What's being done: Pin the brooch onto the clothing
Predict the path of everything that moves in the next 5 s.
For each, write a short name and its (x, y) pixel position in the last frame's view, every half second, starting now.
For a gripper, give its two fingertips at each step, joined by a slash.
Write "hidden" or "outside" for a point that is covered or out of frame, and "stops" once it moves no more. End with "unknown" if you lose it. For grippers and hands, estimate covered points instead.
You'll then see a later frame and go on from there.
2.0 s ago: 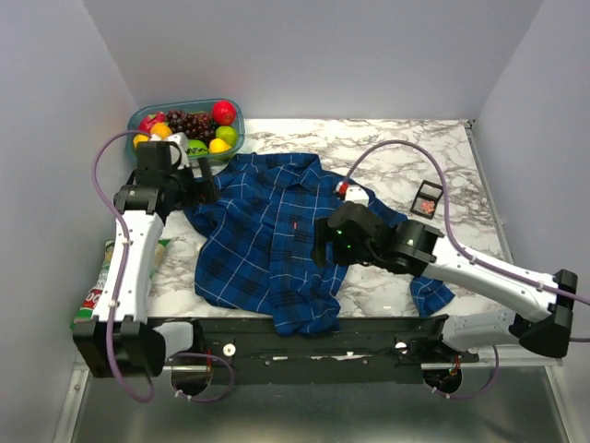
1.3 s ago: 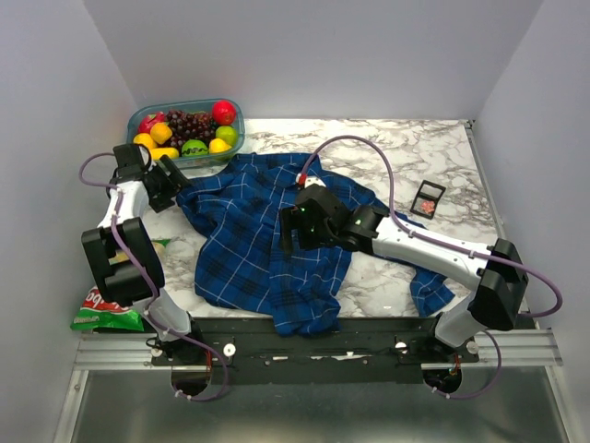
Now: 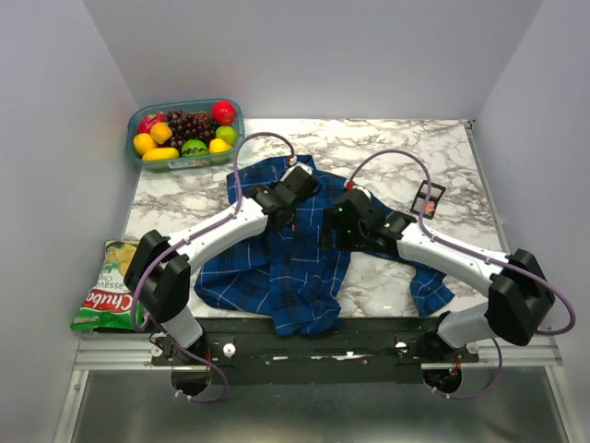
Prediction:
robot's left gripper: (270, 213)/(275, 215) (239, 188)/(273, 191) (219, 198)/(241, 190) (232, 189)/(232, 189) (202, 172)/(203, 172) (247, 234)/(276, 243) (200, 209)/(236, 209) (240, 242)/(247, 242) (267, 265)/(268, 265) (274, 281)/(278, 281) (244, 239)/(276, 242)
robot's right gripper: (319, 242)/(347, 244) (332, 247)/(359, 251) (333, 248)/(360, 252) (335, 249)/(363, 253) (335, 247)/(362, 251) (329, 237)/(356, 241) (293, 208)/(320, 210) (245, 186)/(272, 185) (252, 206)/(279, 198) (263, 222)/(288, 212) (237, 193)/(264, 185)

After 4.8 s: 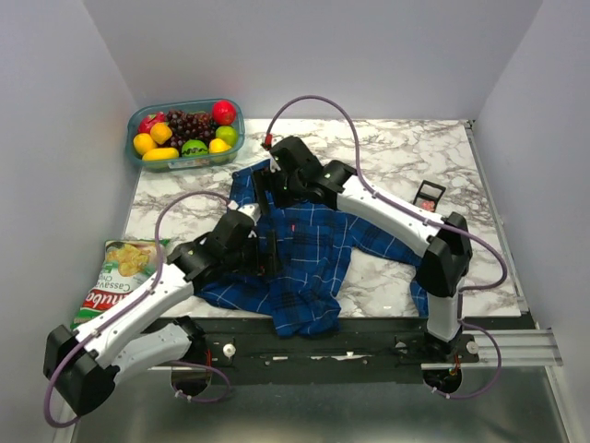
robot's left gripper: (255, 267)/(285, 268) (197, 211)/(227, 202) (203, 229)/(218, 219) (211, 234)/(222, 226) (225, 230)/(227, 229) (220, 224)/(220, 224) (205, 233)/(205, 233) (203, 229)/(219, 215) (235, 218)/(250, 208) (269, 211)/(273, 210) (257, 183)/(257, 183)
robot's right gripper: (251, 209)/(277, 200) (235, 195)/(262, 189) (220, 211)/(247, 204) (221, 215)/(248, 209) (235, 217)/(243, 215) (245, 211)/(245, 211) (274, 215)/(274, 215) (291, 226)/(291, 226) (296, 224)/(296, 224) (301, 224)/(301, 224) (300, 215)/(300, 215)

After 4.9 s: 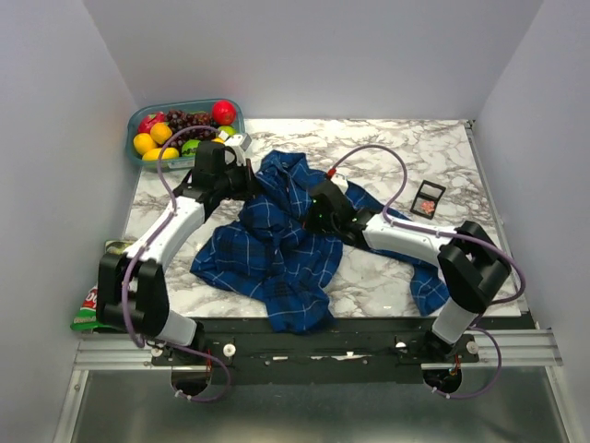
blue plaid shirt: (303, 239) (297, 241) (295, 240) (294, 240) stops
robot's left gripper: (262, 188)/(262, 188) (252, 191)/(255, 192) (204, 190)/(235, 185) (212, 224)/(228, 211) (229, 213)/(232, 210) (232, 206)/(232, 206) (220, 198)/(220, 198) (181, 167)/(181, 167) (129, 170)/(129, 170) (116, 174)/(123, 170) (180, 160)/(210, 156)
robot's right gripper: (302, 221)/(302, 221) (302, 216)/(302, 216) (304, 217)/(327, 219) (251, 229)/(275, 222) (257, 232)/(284, 225) (337, 229)/(366, 232) (362, 230)/(391, 235) (382, 231)/(382, 231) (390, 235)/(390, 235) (405, 234)/(405, 234) (372, 208)/(400, 215)

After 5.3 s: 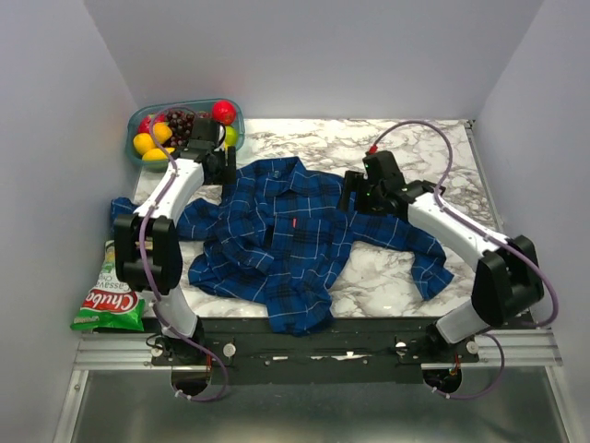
blue plaid shirt: (290, 238) (290, 237) (290, 234) (290, 233) (290, 233) (290, 233) (290, 233) (290, 232) (290, 230) (290, 226) (291, 225)
robot's left gripper: (203, 183)/(230, 182) (238, 194)/(240, 194) (250, 169)/(250, 169) (251, 155)/(251, 155) (250, 157)/(250, 157) (248, 158)/(248, 158) (248, 158)/(248, 158) (248, 158)/(248, 158) (244, 152)/(244, 152) (237, 120)/(237, 120) (240, 115)/(240, 115)
robot's right gripper: (337, 205)/(363, 210) (337, 211)/(360, 219) (347, 193)/(369, 202) (274, 224)/(298, 220) (213, 269)/(232, 259) (211, 273)/(225, 264) (212, 278)/(227, 268) (221, 271)/(226, 268) (230, 261)/(230, 261) (230, 302)/(230, 302) (232, 318)/(232, 318)

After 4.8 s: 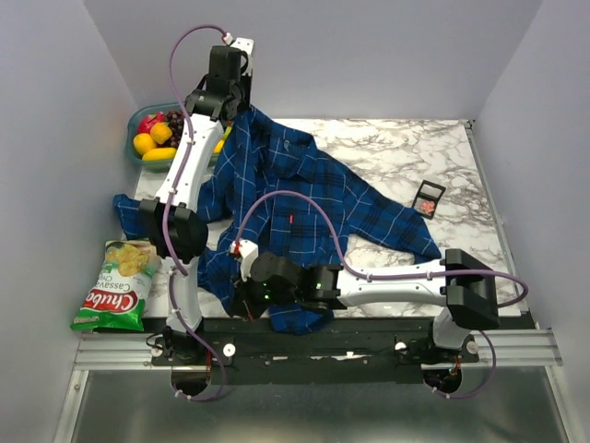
blue plaid shirt: (290, 222) (292, 228) (292, 230) (295, 229) (301, 227) (307, 224) (308, 223) (309, 223) (309, 223) (307, 222) (303, 223)
robot's left gripper: (239, 100)/(239, 100) (256, 134)/(257, 134) (272, 136)/(299, 141) (246, 162)/(271, 162) (271, 199)/(288, 198) (304, 178)/(322, 178) (287, 148)/(316, 150) (223, 201)/(250, 196) (230, 225)/(253, 219) (238, 234)/(241, 233) (232, 243)/(232, 243)
robot's right gripper: (227, 313)/(227, 313) (234, 322)/(234, 322) (253, 320)/(272, 302) (291, 236)/(316, 233) (312, 213)/(334, 217) (334, 197)/(355, 204) (332, 186)/(354, 192) (300, 198)/(323, 199) (294, 204)/(317, 204) (294, 206)/(317, 206) (284, 202)/(307, 202)

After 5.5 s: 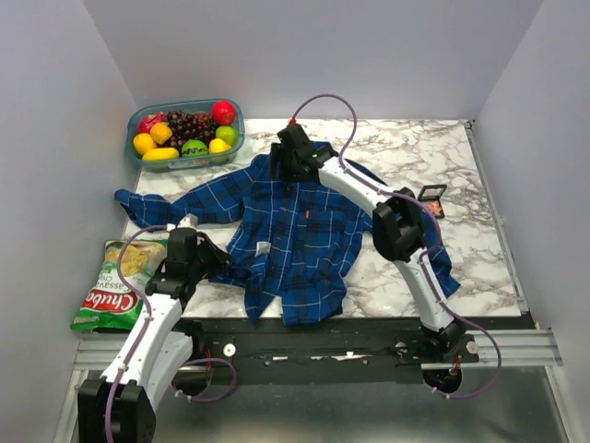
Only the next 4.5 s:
robot's left gripper: (233, 258)/(233, 258) (227, 252)/(227, 252) (217, 259)/(217, 259) (198, 253)/(215, 233) (243, 235)/(255, 232) (261, 253)/(265, 253) (287, 272)/(290, 272) (296, 259)/(317, 266) (299, 188)/(328, 195) (329, 223)/(354, 238)
robot's right gripper: (267, 176)/(289, 179) (297, 187)/(297, 188) (310, 176)/(314, 177) (309, 174)/(327, 179) (315, 188)/(334, 192) (319, 198)/(338, 202) (321, 204)/(340, 208) (330, 200)/(352, 203) (373, 195)/(402, 201) (412, 202)/(440, 214)

